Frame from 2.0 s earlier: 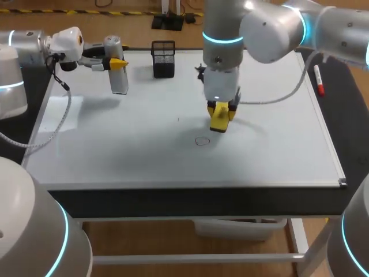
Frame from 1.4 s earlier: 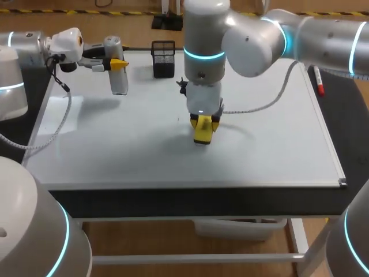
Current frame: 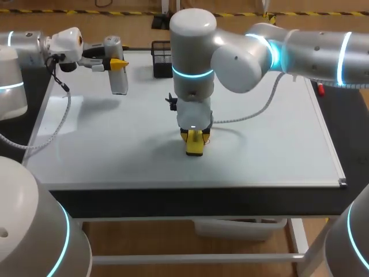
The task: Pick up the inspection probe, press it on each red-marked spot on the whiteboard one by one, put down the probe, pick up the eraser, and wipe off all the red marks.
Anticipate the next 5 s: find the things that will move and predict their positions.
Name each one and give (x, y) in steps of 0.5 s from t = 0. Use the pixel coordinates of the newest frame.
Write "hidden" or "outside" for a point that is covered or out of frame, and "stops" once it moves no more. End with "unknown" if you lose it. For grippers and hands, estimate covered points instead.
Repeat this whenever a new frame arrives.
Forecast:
yellow whiteboard eraser: (195, 140) (204, 139) (217, 138) (218, 129) (219, 116) (218, 106) (217, 103) (217, 90) (215, 77) (211, 71) (210, 70)
robot's right gripper: (196, 139) (205, 138) (219, 138) (218, 131) (221, 116) (219, 105) (219, 103) (220, 89) (214, 77) (212, 71) (210, 69)

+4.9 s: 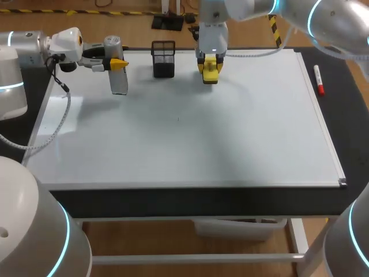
yellow whiteboard eraser: (210, 70) (206, 70) (202, 70) stops
robot's right gripper: (211, 70) (205, 69) (201, 70) (201, 72) (204, 70) (212, 65) (223, 53) (240, 47) (253, 38) (260, 31) (261, 31)

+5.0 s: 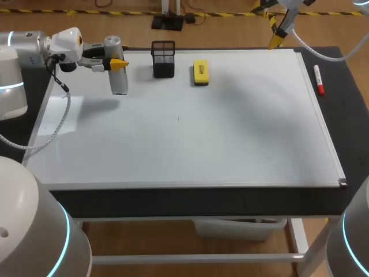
gray inspection probe: (116, 65) (123, 53) (136, 40) (149, 27) (159, 21) (161, 22) (161, 27) (162, 35) (162, 42) (163, 45) (163, 46)
robot's left gripper: (123, 54) (131, 41) (146, 23) (158, 11) (167, 9) (168, 11) (168, 16) (168, 24) (169, 31) stops

